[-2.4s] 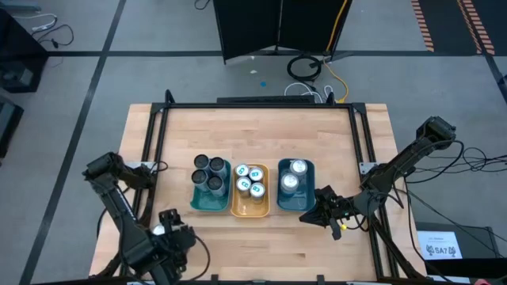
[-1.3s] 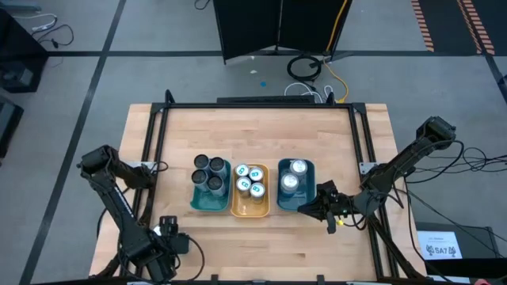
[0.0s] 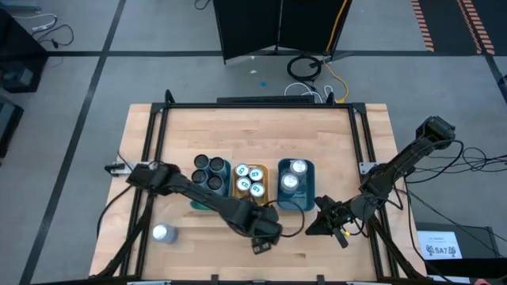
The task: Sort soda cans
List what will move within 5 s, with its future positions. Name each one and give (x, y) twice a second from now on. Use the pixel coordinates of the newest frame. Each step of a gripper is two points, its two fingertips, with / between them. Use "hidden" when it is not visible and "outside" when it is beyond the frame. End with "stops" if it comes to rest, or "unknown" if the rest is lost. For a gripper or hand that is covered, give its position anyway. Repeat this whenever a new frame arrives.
robot's left gripper: (256, 216)/(262, 234) (259, 216)/(267, 232) (260, 215)/(270, 233) (262, 213)/(273, 231) (248, 213)/(254, 237) (188, 214)/(198, 235) (162, 215)/(173, 230) (159, 220)/(169, 237) (157, 225)/(166, 243) (166, 233)/(175, 244) (209, 228)/(220, 239)
robot's right gripper: (305, 234)/(305, 234) (308, 237)/(308, 237) (310, 239)/(310, 239) (310, 239)/(310, 239) (304, 228)/(304, 228) (300, 211)/(300, 211) (298, 208)/(298, 208) (294, 213)/(294, 213) (294, 213)/(294, 213) (294, 214)/(294, 214) (296, 229)/(296, 229)

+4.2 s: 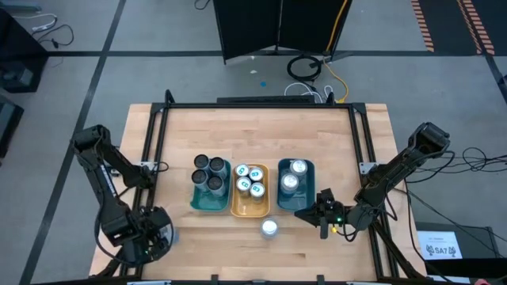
silver soda can: (165, 233) hidden hidden hidden hidden hidden hidden (261, 228) stops
robot's left gripper: (159, 228)/(167, 243) (182, 236)/(192, 247) (224, 221)/(235, 233) (246, 224)/(258, 236) (252, 221)/(264, 233) (253, 218)/(268, 233) (252, 217)/(264, 236) (240, 193)/(243, 218) (233, 176)/(235, 200) (199, 160)/(198, 183) (194, 177)/(183, 197)
robot's right gripper: (294, 214)/(294, 214) (294, 220)/(294, 220) (298, 235)/(298, 235) (303, 244)/(303, 244) (303, 245)/(303, 245) (303, 245)/(303, 245) (303, 246)/(303, 246) (303, 246)/(303, 246) (303, 245)/(303, 245) (301, 243)/(301, 243) (292, 228)/(292, 228)

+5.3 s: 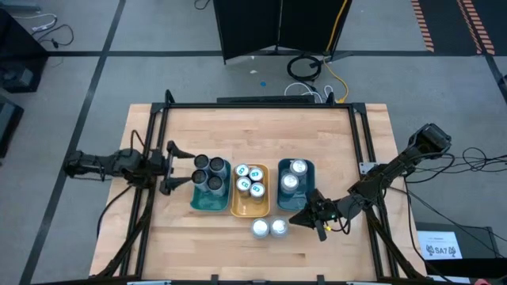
robot's right gripper: (289, 221)/(289, 221) (289, 221)/(289, 221) (287, 216)/(287, 216) (279, 194)/(280, 192) (276, 189)/(277, 188) (276, 189)/(276, 188) (276, 189)/(276, 188) (275, 190)/(276, 188) (274, 187)/(275, 185) (274, 182)/(275, 180) (275, 184)/(277, 178)

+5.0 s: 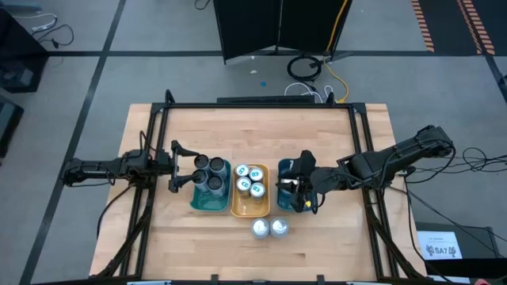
robot's right gripper: (275, 184)/(277, 178) (276, 178)/(285, 157) (287, 174)/(295, 154) (293, 226)/(289, 203) (273, 237)/(271, 214) (274, 231)/(273, 208) (287, 239)/(284, 216) (286, 246)/(281, 224) (289, 243)/(284, 223) (291, 242)/(288, 227) (291, 235)/(297, 218)

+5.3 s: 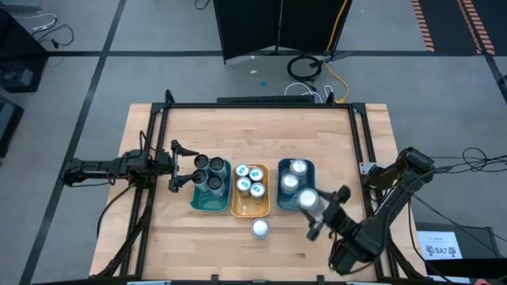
silver soda can: (312, 203) (311, 186) (312, 185) (312, 190) (311, 196) stops
robot's right gripper: (298, 206)/(309, 191) (302, 187)/(312, 176) (305, 183)/(315, 172) (302, 186)/(315, 172) (302, 186)/(314, 173) (299, 188)/(313, 170) (283, 226)/(286, 202) (265, 236)/(267, 214) (258, 240)/(258, 219) stops

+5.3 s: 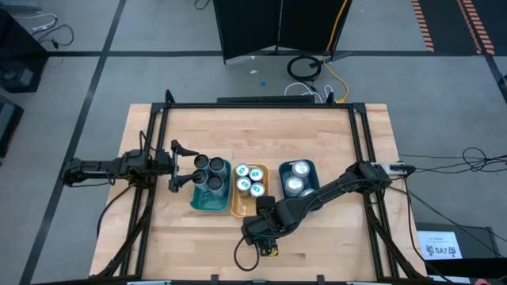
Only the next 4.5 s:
robot's right gripper: (262, 237)/(261, 220) (270, 230)/(272, 213) (290, 207)/(295, 190) (291, 208)/(296, 193) (291, 208)/(296, 191) (293, 208)/(300, 190) (295, 207)/(305, 186) (293, 203)/(305, 184) (294, 205)/(307, 187) (302, 199)/(318, 184)

